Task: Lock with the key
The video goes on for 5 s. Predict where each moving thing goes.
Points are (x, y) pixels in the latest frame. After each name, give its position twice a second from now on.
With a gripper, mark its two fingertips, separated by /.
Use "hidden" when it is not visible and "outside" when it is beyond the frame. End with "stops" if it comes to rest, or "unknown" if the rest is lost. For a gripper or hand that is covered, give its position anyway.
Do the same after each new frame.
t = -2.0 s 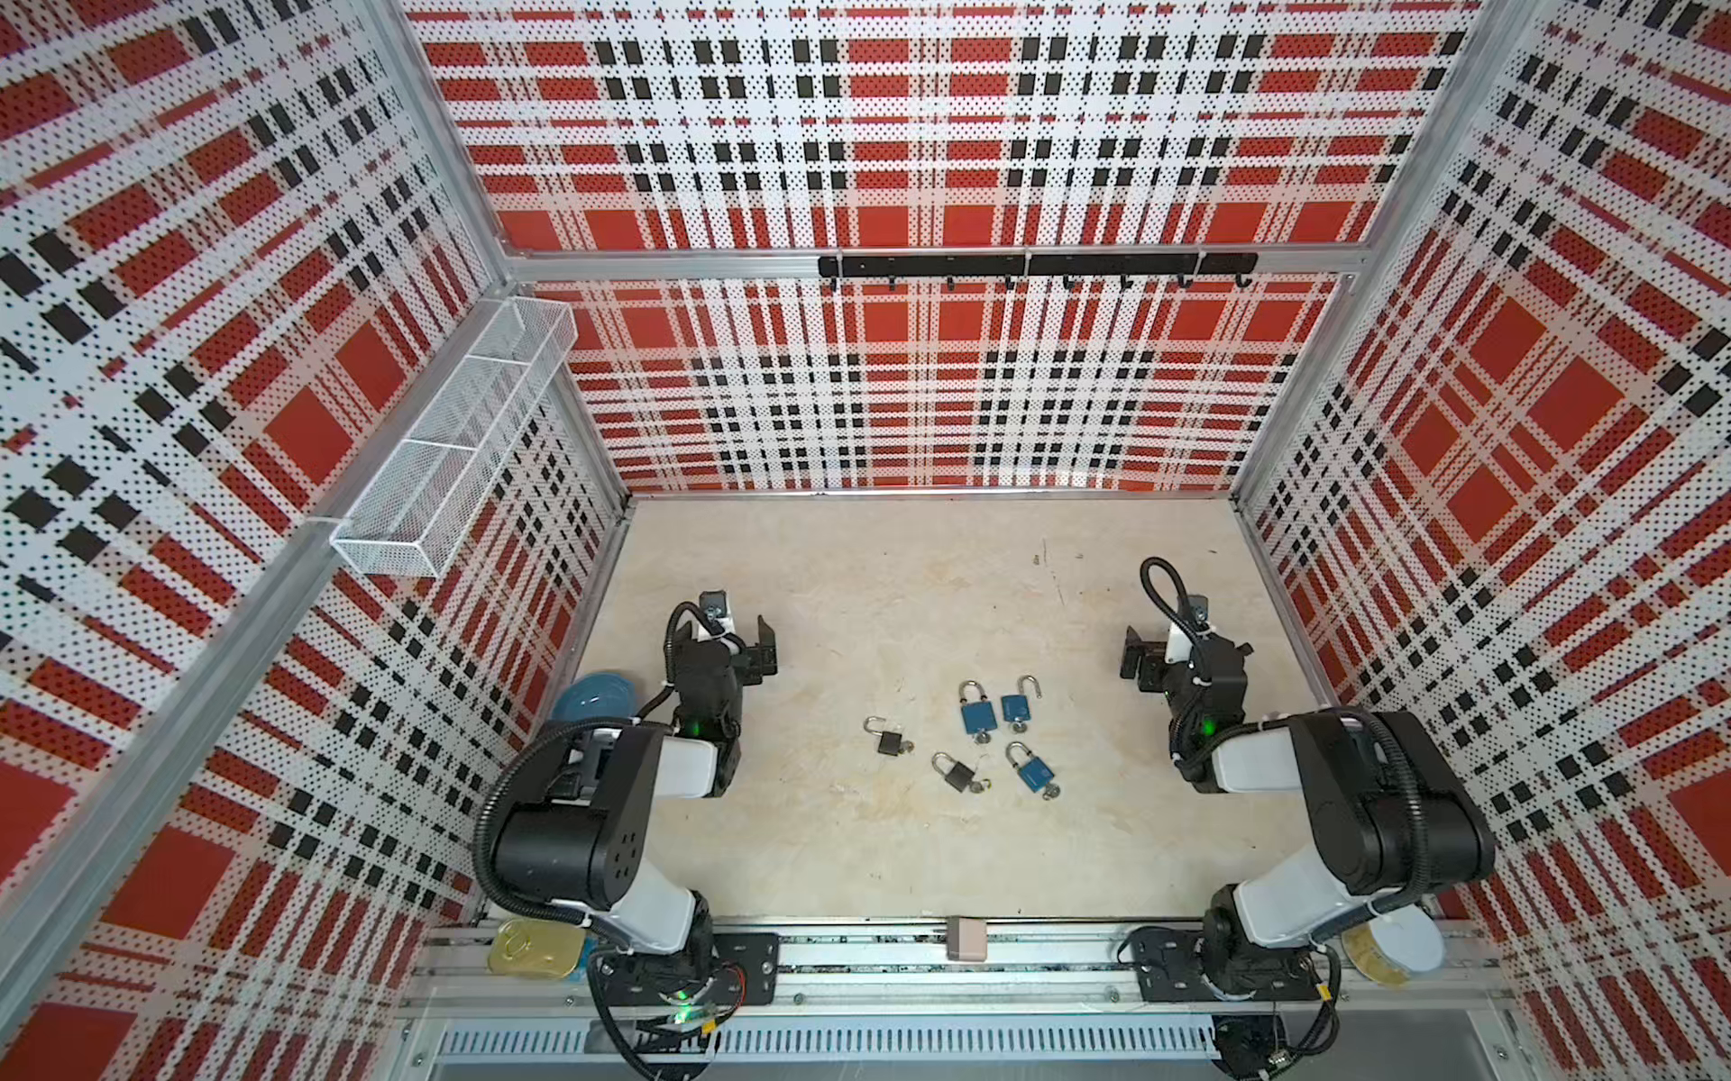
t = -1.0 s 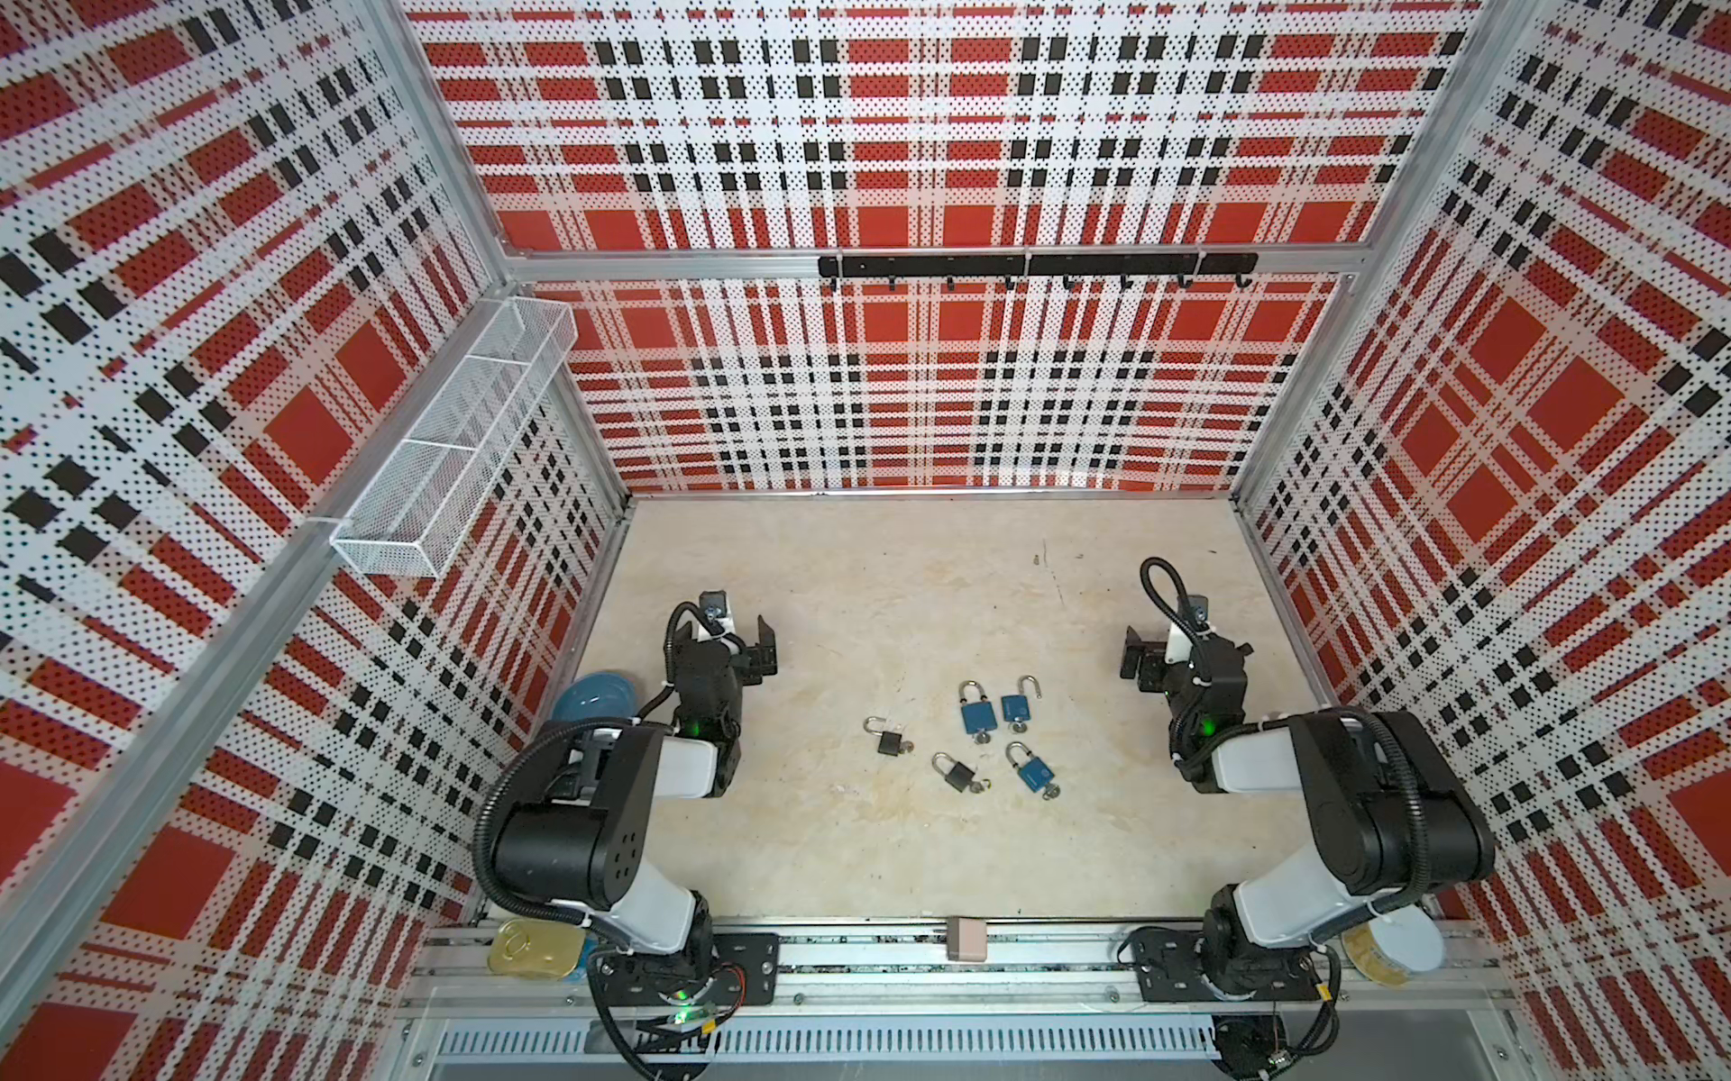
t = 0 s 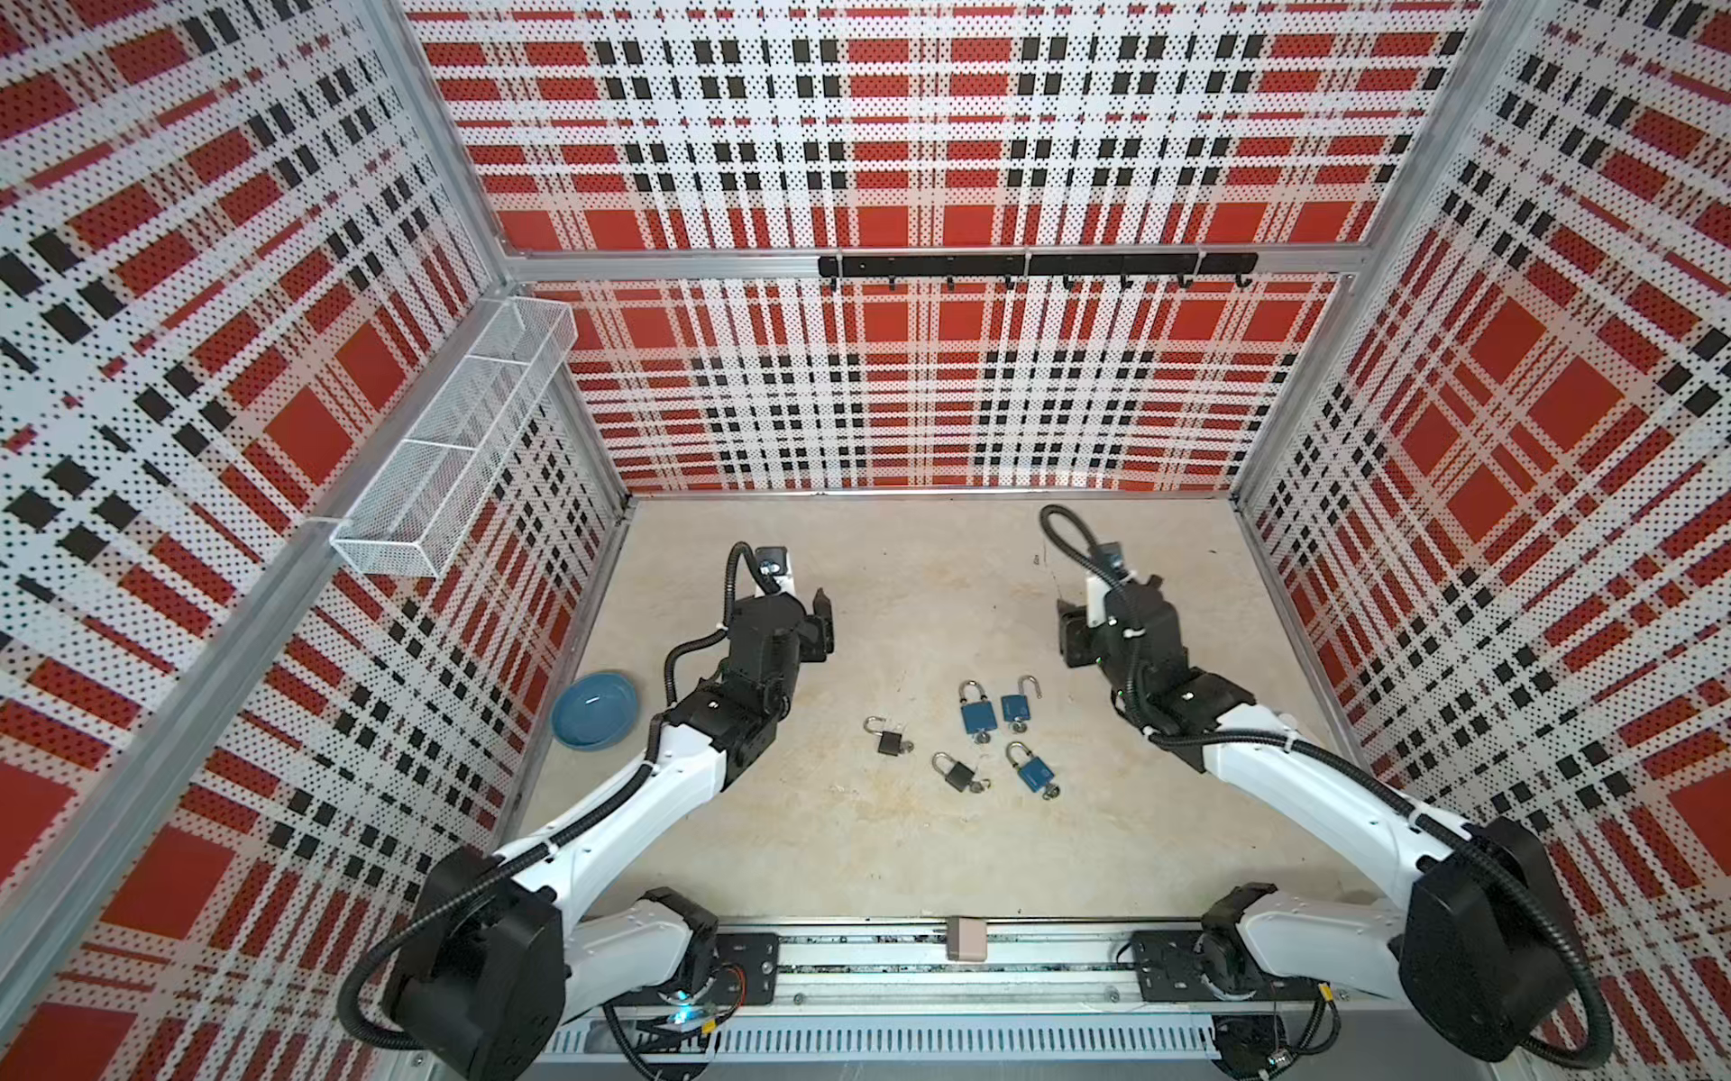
large blue padlock: (976, 711) (976, 711) hidden hidden hidden hidden (947, 687) (940, 693) (936, 695) stops
robot's left gripper: (765, 598)/(816, 596) (734, 636)/(784, 626) (727, 653)/(775, 639) (726, 657)/(773, 643) (726, 658)/(774, 644) (737, 658)/(781, 646) (816, 672)/(854, 669) (855, 683)/(891, 682) (900, 689)/(930, 687) (908, 681)/(934, 676) (902, 673)/(926, 666)
robot's right gripper: (1055, 609)/(1092, 602) (979, 699)/(1011, 688) (960, 710)/(990, 701) (962, 721)/(993, 712) (965, 721)/(992, 713) (966, 718)/(992, 709) (948, 694)/(972, 680) (941, 703)/(964, 688) stops

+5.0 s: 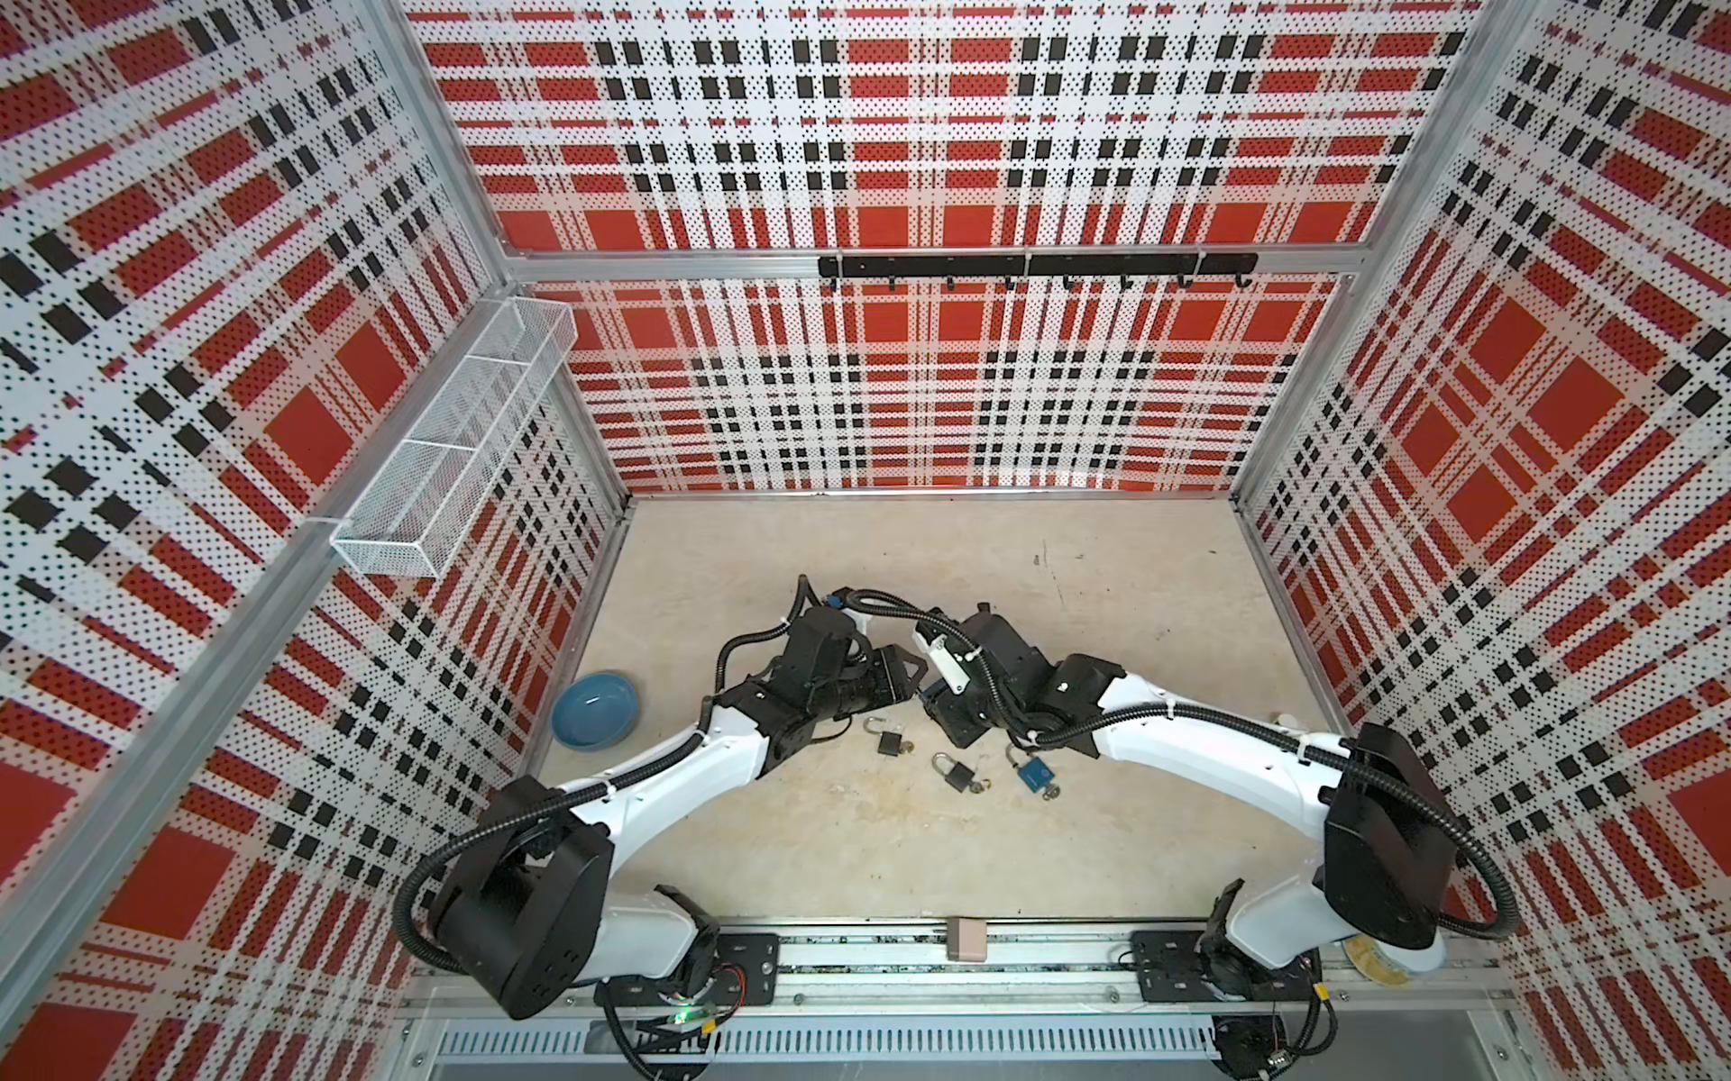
large blue padlock: (925, 689) (923, 689) (920, 689) (917, 689) (898, 701) (919, 671) (934, 656) (937, 655) stops
small silver key: hidden hidden hidden hidden (919, 725) (946, 693) (960, 678) hidden hidden hidden hidden
robot's left gripper: (902, 673)/(926, 666) (910, 676)/(929, 669) (918, 676)/(930, 671) (925, 669)/(927, 668) (902, 669)/(904, 667) (919, 638)/(921, 636) (932, 625)/(933, 623) (937, 624)/(938, 622) (937, 625)/(939, 623) (937, 626)/(939, 624) (882, 596)/(907, 581)
robot's right gripper: (928, 706)/(951, 689) (927, 706)/(950, 688) (924, 706)/(947, 688) (923, 705)/(945, 687) (947, 680)/(976, 661) (940, 690)/(961, 669) (933, 687)/(956, 663) (930, 672)/(947, 655) (934, 668)/(944, 658) (935, 670)/(941, 663) (954, 648)/(961, 643)

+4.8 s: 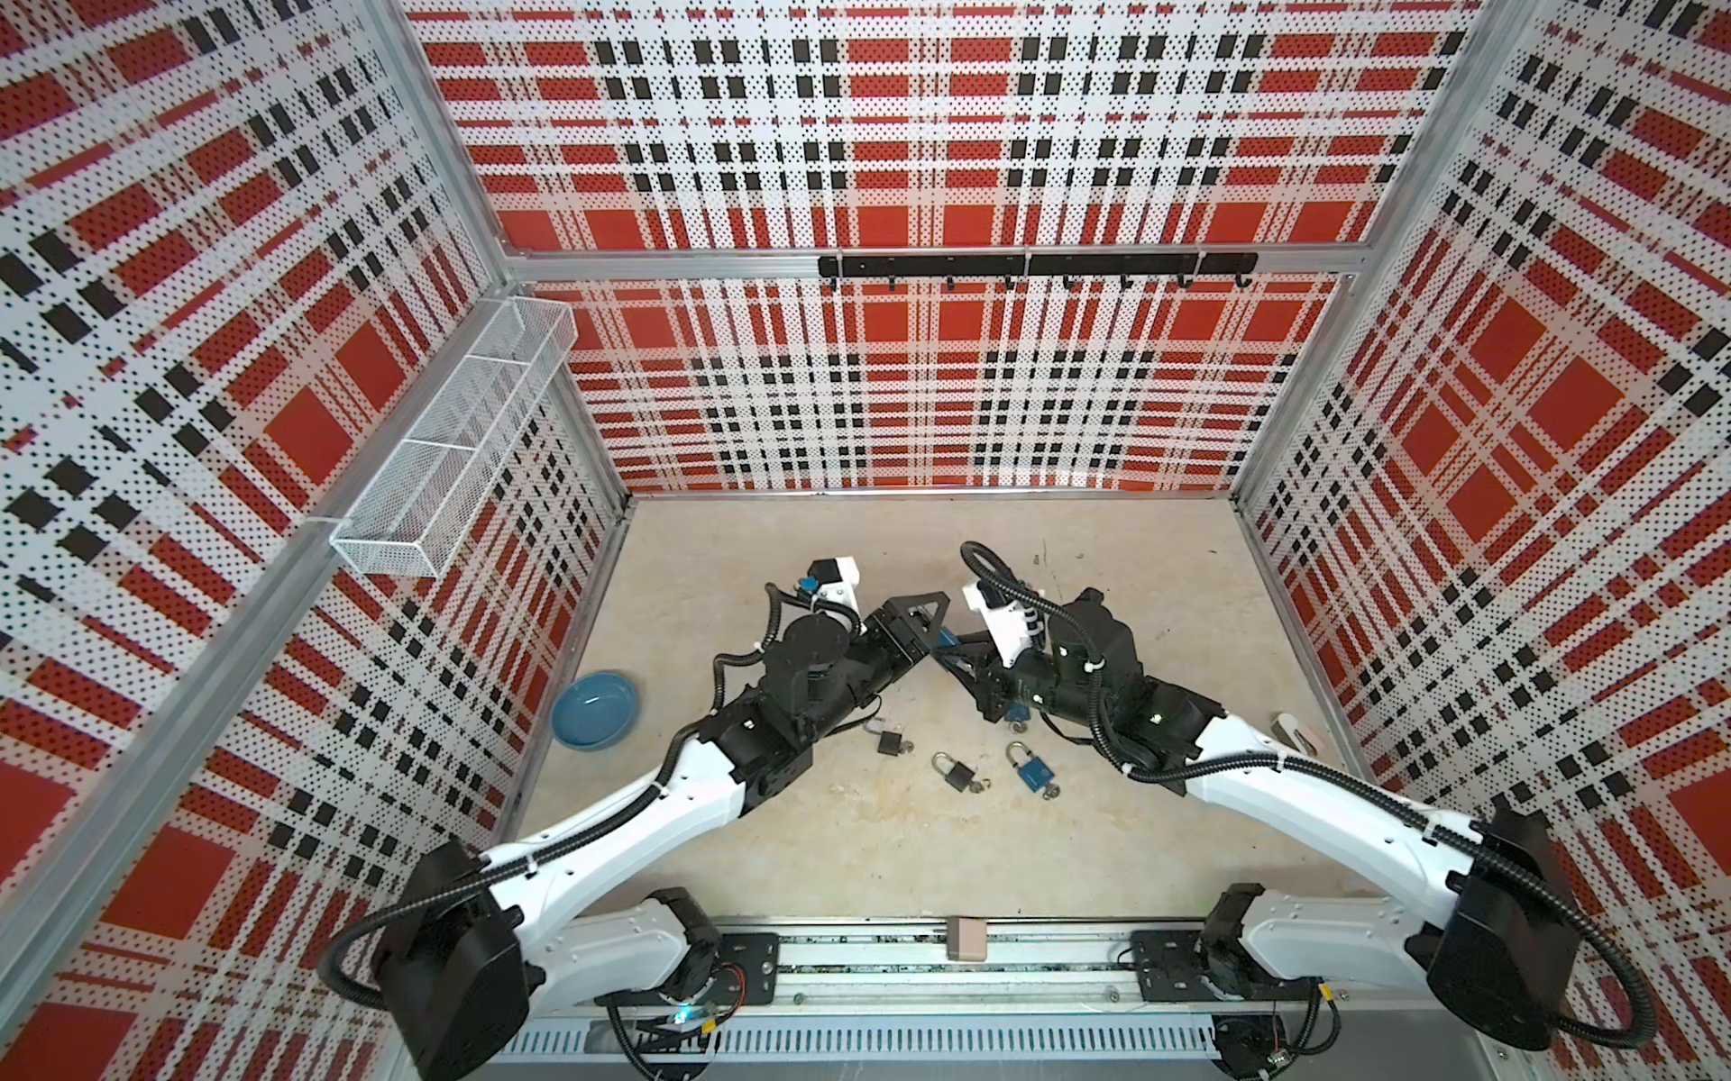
large blue padlock: (939, 643) (949, 643) (933, 681) (939, 676) (939, 654) stops
robot's left gripper: (923, 610)/(941, 594) (832, 601)/(864, 594) (881, 616)/(901, 620) (898, 635)/(915, 642) (905, 639)/(913, 642) stops
robot's right gripper: (938, 652)/(945, 646) (951, 661)/(957, 656) (941, 692)/(945, 687) (943, 682)/(945, 677) (945, 663)/(946, 660) stops

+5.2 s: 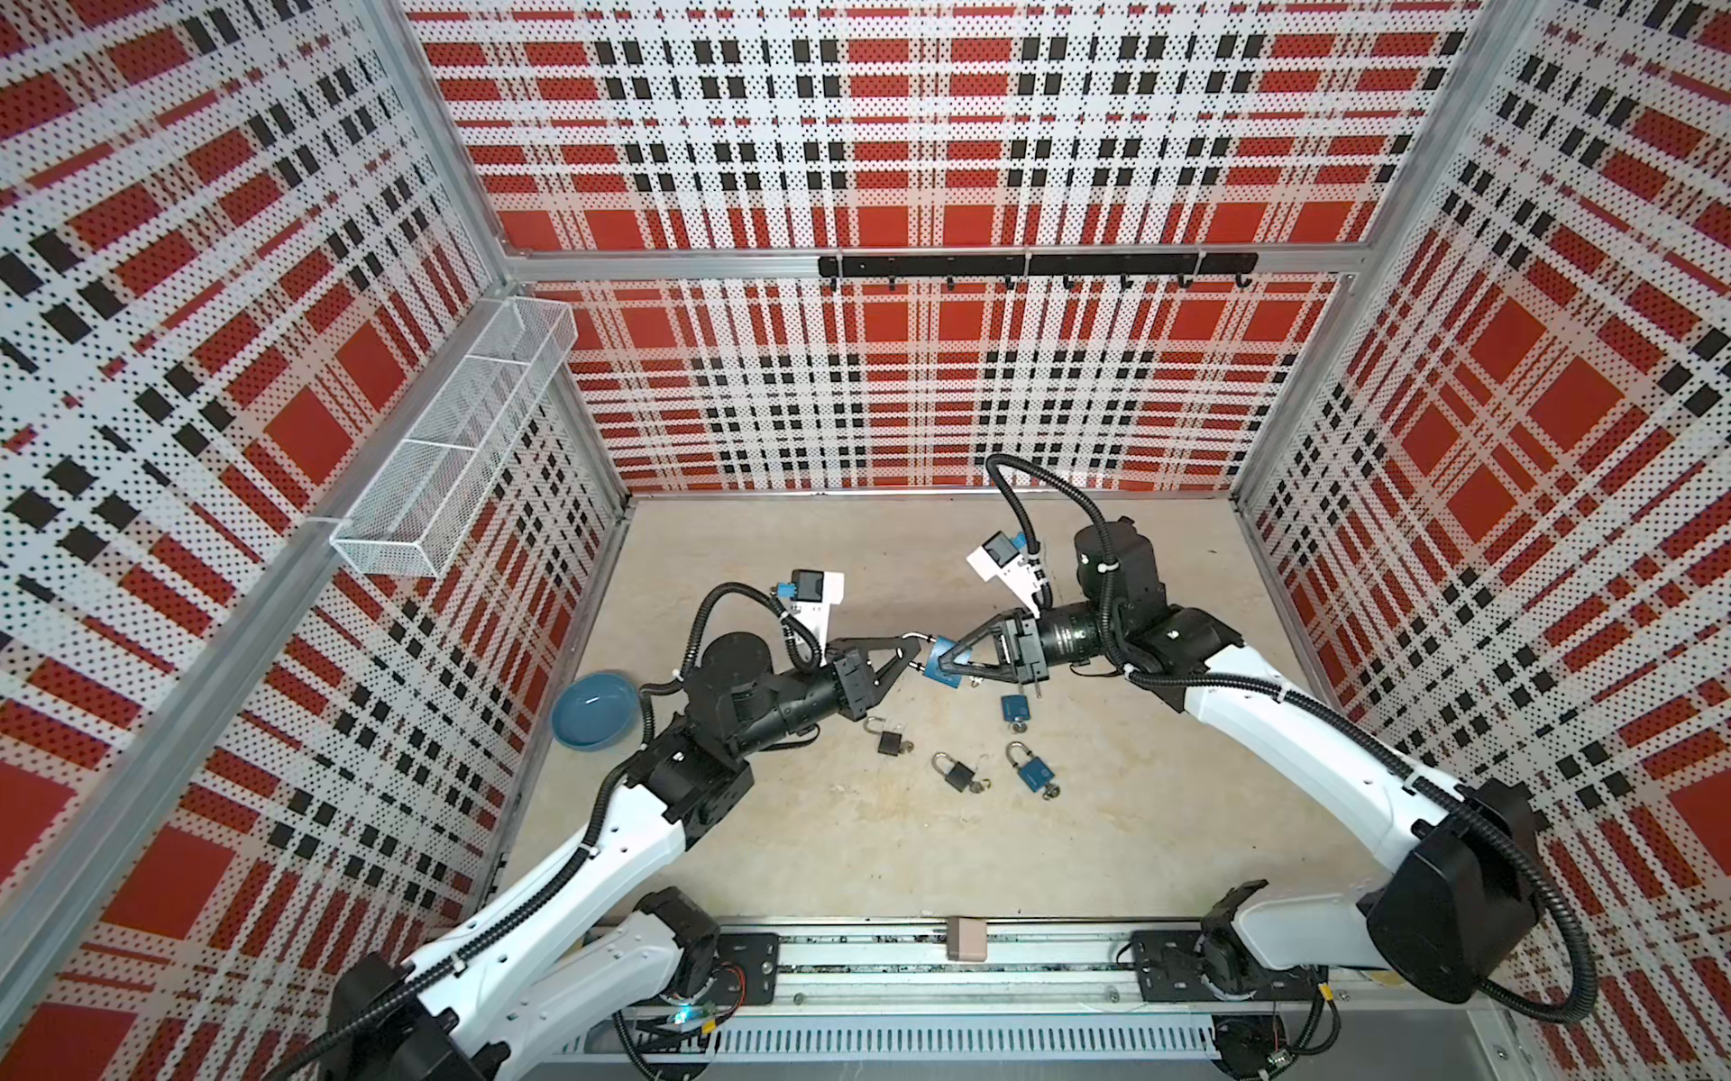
large blue padlock: (936, 657) (941, 659) (941, 659) (934, 661) (924, 664) (922, 656) (920, 655) (918, 654) (906, 645) (893, 634) (917, 640)
small silver key: (971, 681) (974, 684) (974, 684) (969, 682) (959, 679) (957, 673) (957, 673) (955, 671) (970, 661) (988, 650) (1014, 632)
robot's left gripper: (920, 650)/(923, 651) (931, 655)/(934, 655) (933, 654)/(935, 654) (920, 652)/(923, 652) (907, 652)/(909, 652) (906, 641)/(907, 641) (903, 640)/(905, 640) (895, 636)/(897, 636) (882, 630)/(884, 630) (859, 609)/(861, 609) (911, 626)/(913, 626)
robot's right gripper: (939, 665)/(940, 663) (943, 664)/(943, 663) (944, 664)/(945, 662) (937, 669)/(938, 666) (947, 674)/(950, 666) (951, 671)/(952, 665) (952, 669)/(952, 667) (953, 667)/(953, 666) (955, 663)/(955, 663) (989, 653)/(989, 653) (1019, 636)/(1019, 636)

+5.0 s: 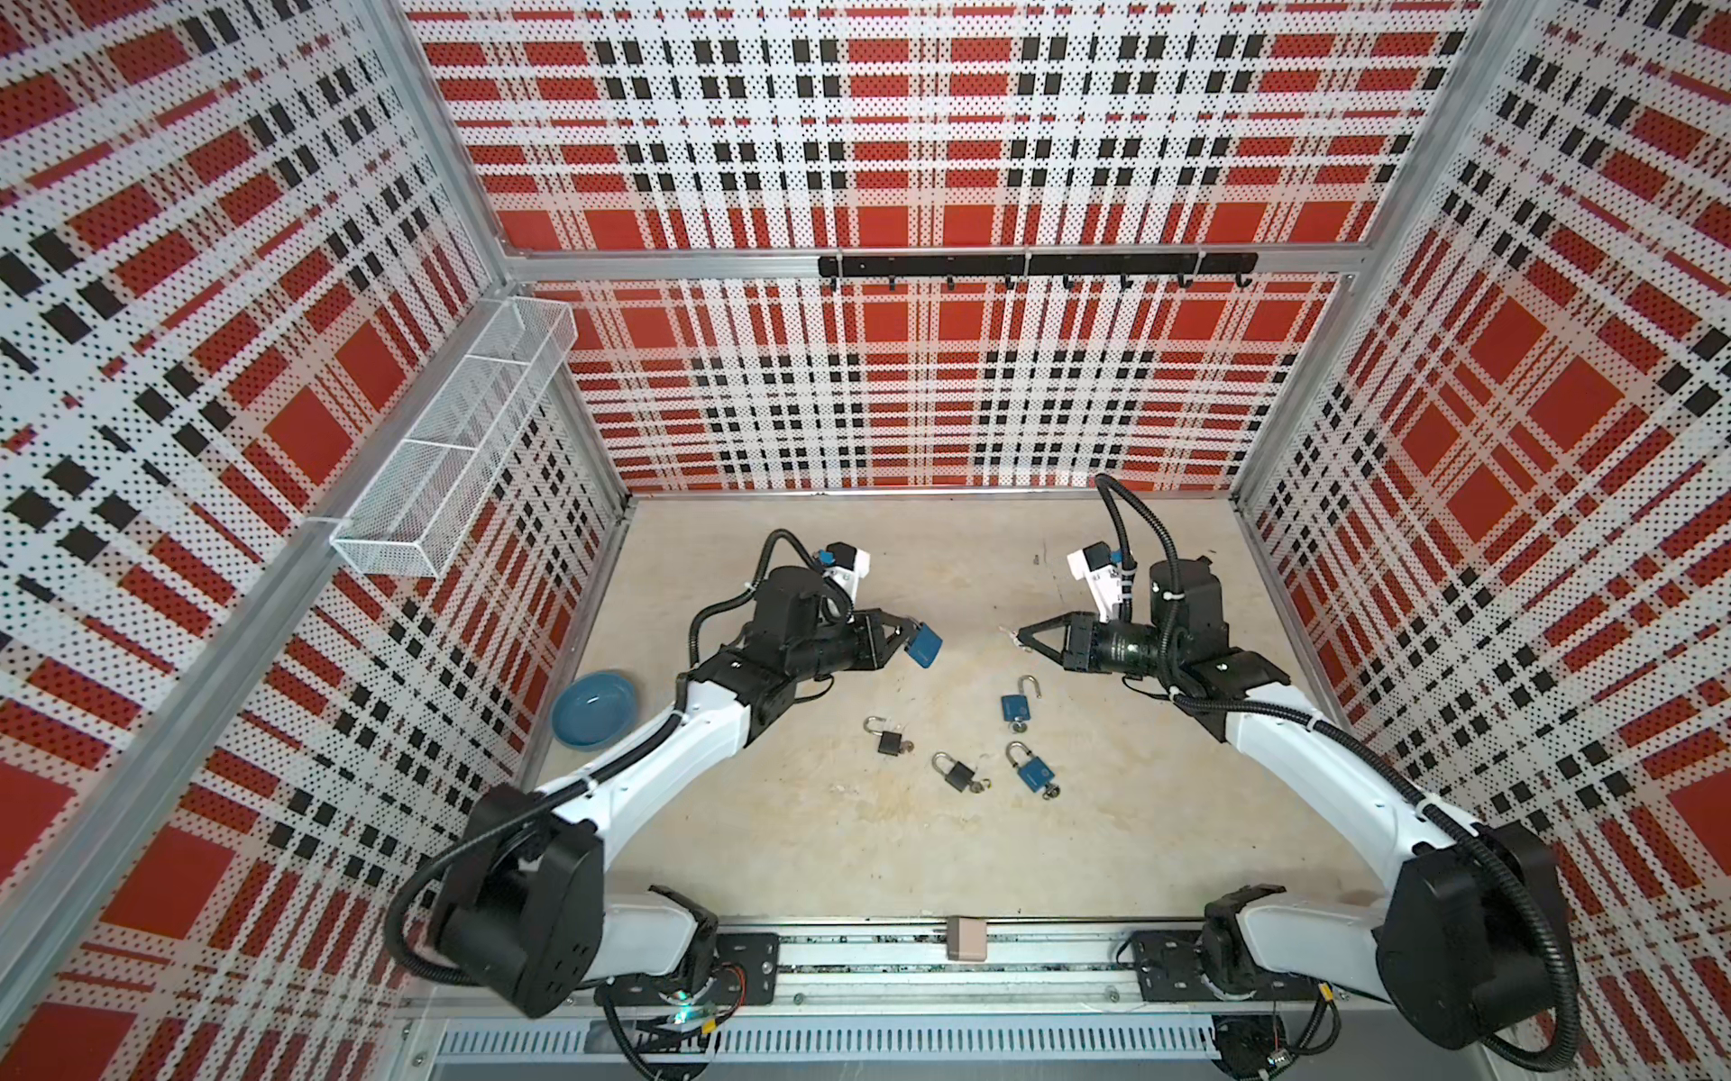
small silver key: (1014, 632) (1014, 622) (1006, 619) (1004, 619) (994, 621) (974, 611) (954, 620) hidden (957, 638) stops
robot's left gripper: (911, 626)/(914, 626) (944, 618)/(947, 618) (945, 625)/(948, 625) (937, 630)/(947, 630) (919, 622)/(935, 621) (889, 601)/(906, 597) (854, 597)/(873, 591) (843, 598)/(863, 591) (842, 597)/(862, 590) (866, 623)/(890, 621) (871, 653)/(897, 653)
robot's right gripper: (1019, 636)/(1019, 636) (1020, 624)/(1020, 624) (1015, 623)/(1015, 623) (1012, 623)/(1012, 623) (1005, 627)/(1005, 627) (980, 611)/(980, 611) (955, 619)/(955, 619) (949, 629)/(951, 629) (949, 627)/(956, 627) (990, 642)/(1003, 640) (1034, 751)/(1060, 742)

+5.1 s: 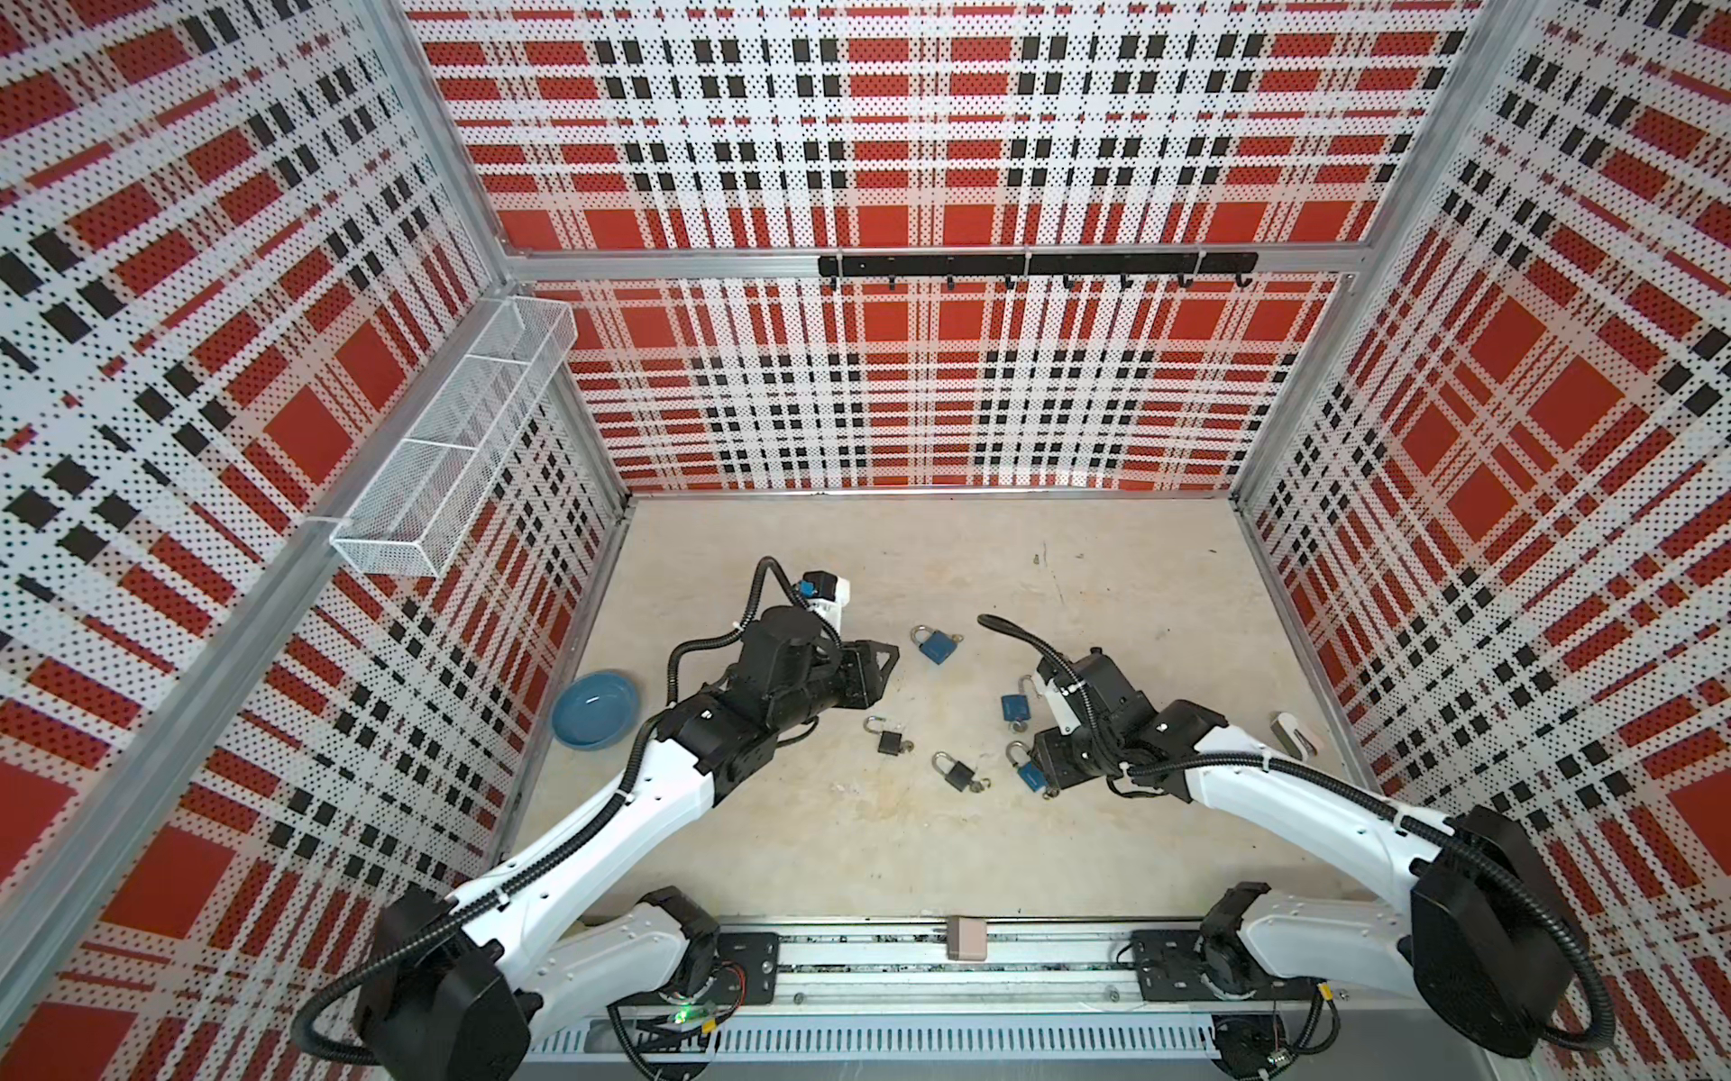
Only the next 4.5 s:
blue padlock with key: (1030, 768) (1030, 768) hidden hidden hidden hidden (993, 719) (968, 705) stops
robot's left gripper: (871, 652)/(896, 653) (866, 649)/(892, 650) (863, 647)/(889, 648) (861, 646)/(887, 646) (860, 648)/(886, 648) (858, 649)/(885, 649) (878, 670)/(902, 672) (915, 687)/(938, 692) (929, 681)/(949, 684) (926, 676)/(945, 678)
robot's right gripper: (1034, 759)/(1060, 750) (1029, 781)/(1056, 769) (1024, 785)/(1047, 773) (1020, 781)/(1041, 770) (1013, 778)/(1037, 765) (1010, 775)/(1031, 764) (983, 730)/(1003, 719) (960, 723)/(979, 710) stops

